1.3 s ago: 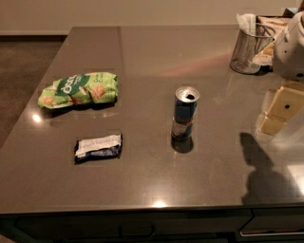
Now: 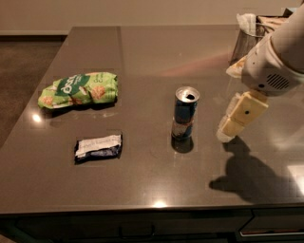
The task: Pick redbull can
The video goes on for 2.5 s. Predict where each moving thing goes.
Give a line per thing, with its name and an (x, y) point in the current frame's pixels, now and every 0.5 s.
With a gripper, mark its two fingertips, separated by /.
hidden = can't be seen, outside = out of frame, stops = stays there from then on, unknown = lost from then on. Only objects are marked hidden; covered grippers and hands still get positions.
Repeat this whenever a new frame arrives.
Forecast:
blue and silver Red Bull can: (184, 113) (184, 113) (184, 113) (184, 114) (183, 106) (183, 99)
robot gripper: (223, 137)/(228, 72) (201, 136)/(208, 74) (180, 135)/(189, 75) (175, 121)/(180, 88) (172, 106)/(176, 84) (171, 95)/(174, 76)

